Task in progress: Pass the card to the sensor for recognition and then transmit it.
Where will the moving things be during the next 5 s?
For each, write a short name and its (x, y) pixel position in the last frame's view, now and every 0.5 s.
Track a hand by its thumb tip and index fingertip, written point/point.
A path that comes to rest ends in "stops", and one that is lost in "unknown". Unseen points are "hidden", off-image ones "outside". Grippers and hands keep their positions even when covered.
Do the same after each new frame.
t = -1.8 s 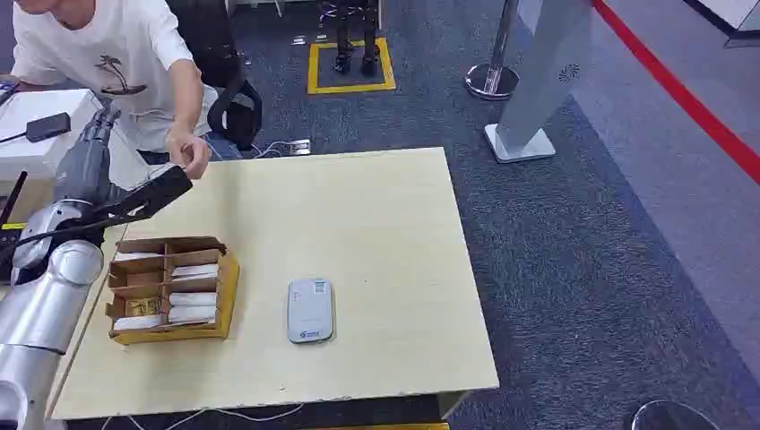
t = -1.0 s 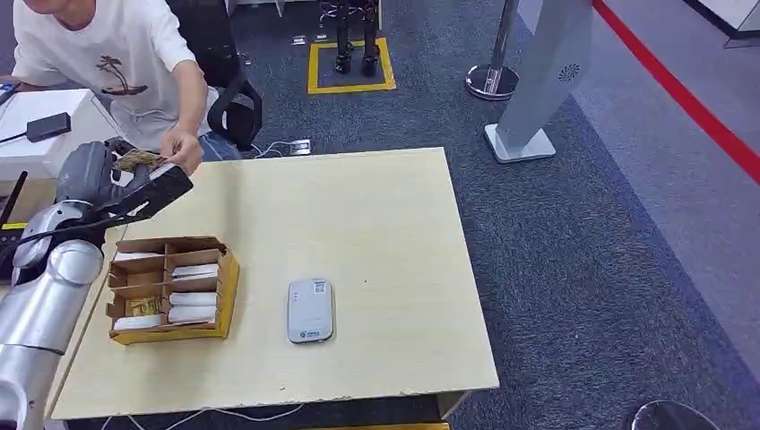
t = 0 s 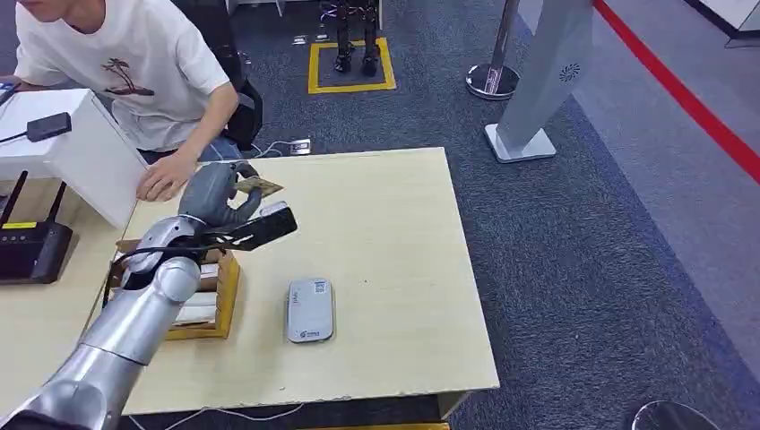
gold card: (258, 186) (284, 219) (306, 248) (308, 260) (311, 272) (310, 277) (275, 234) (178, 163) (110, 129) (141, 153) (157, 175)
gray robot hand: (257, 191)/(255, 177) (282, 224)/(282, 210) (303, 253)/(304, 239) (306, 265)/(307, 250) (308, 277)/(309, 261) (307, 282)/(309, 267) (273, 240)/(270, 225) (178, 172)/(170, 156) (109, 139)/(100, 123) (122, 155)/(118, 131) (133, 160)/(130, 107)
human hand on the right: (142, 176)/(138, 196) (143, 176)/(139, 196) (144, 177)/(140, 196) (145, 176)/(141, 195) (146, 175)/(141, 195) (146, 175)/(141, 195) (144, 175)/(139, 194) (145, 150)/(143, 166) (148, 129)/(150, 142) (163, 143)/(167, 154) (163, 163)/(169, 171)
human hand on the left: (11, 82)/(2, 91) (11, 82)/(2, 91) (11, 82)/(2, 91) (11, 82)/(2, 91) (11, 82)/(2, 91) (11, 82)/(2, 91) (11, 82)/(2, 91) outside outside (52, 34)/(21, 20) outside

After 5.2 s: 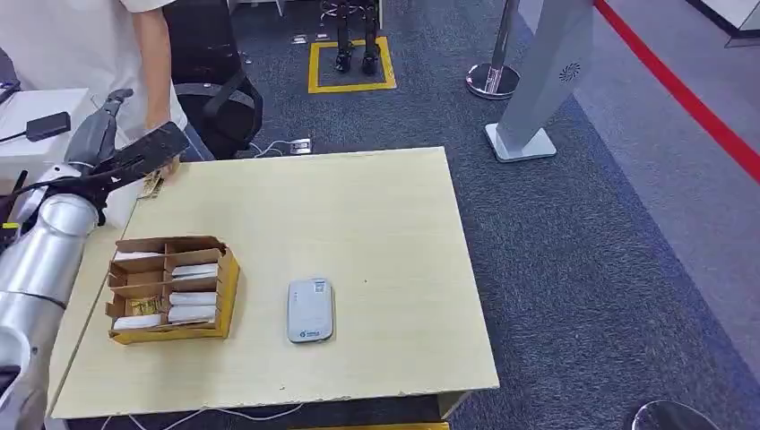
gray robot hand: (135, 159)/(131, 91) (156, 147)/(196, 80) (127, 210)/(170, 131) (115, 270)/(151, 182) (104, 324)/(133, 230) (99, 361)/(124, 263) (118, 360)/(121, 276) (122, 344)/(125, 261) (123, 355)/(132, 272) (135, 346)/(146, 265) (152, 328)/(164, 249)
human hand on the left: outside outside outside outside outside outside (10, 17)/(2, 31) (36, 6)/(14, 20) outside outside outside

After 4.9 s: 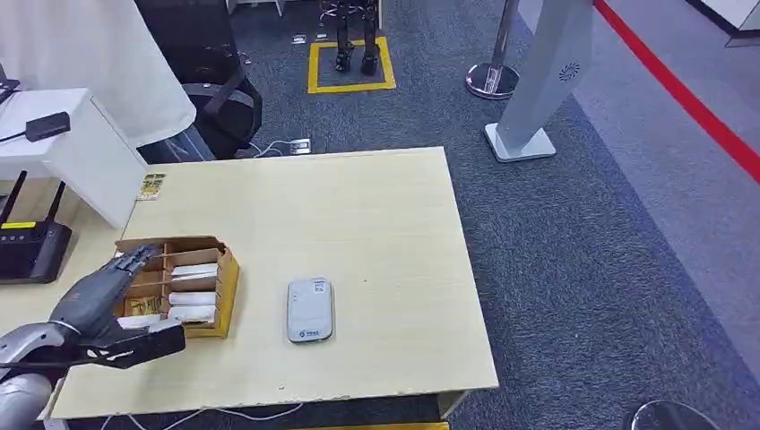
gray robot hand: (150, 329)/(159, 249) (163, 323)/(183, 246) (147, 347)/(170, 266) (150, 343)/(173, 263) (154, 339)/(175, 261) (150, 359)/(175, 279) (144, 389)/(172, 305) (149, 379)/(172, 295) (154, 369)/(171, 285) (157, 362)/(173, 280) (158, 357)/(175, 278)
human hand on the right: outside outside outside outside outside outside (24, 27)/(3, 33) (19, 36)/(2, 37) (14, 44)/(1, 41) (11, 52)/(0, 47) (9, 59)/(0, 54)

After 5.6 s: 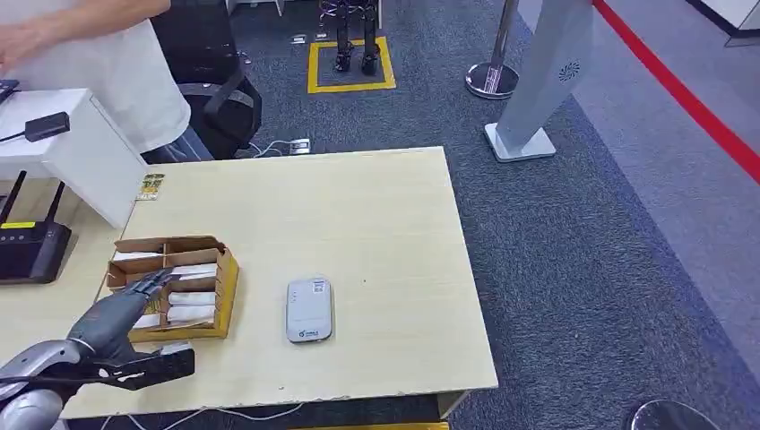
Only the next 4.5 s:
gold card: (182, 325) (180, 322) (181, 318) (184, 298) (180, 257) (160, 203) (154, 156) (175, 152) (194, 158) hidden
gray robot hand: (160, 350)/(178, 276) (164, 333)/(171, 296) (167, 320)/(168, 307) (170, 301)/(170, 289) (165, 263)/(164, 251) (147, 211)/(145, 198) (144, 162)/(140, 150) (162, 158)/(159, 140) (169, 167)/(169, 123) (165, 173)/(159, 112)
human hand on the right: (7, 68)/(0, 63) (7, 97)/(0, 96) (7, 117)/(0, 118) (6, 119)/(0, 121) (17, 118)/(5, 119) (74, 120)/(78, 128) (148, 130)/(180, 146) (178, 143)/(190, 151) (187, 155)/(200, 159) (159, 170)/(171, 176)

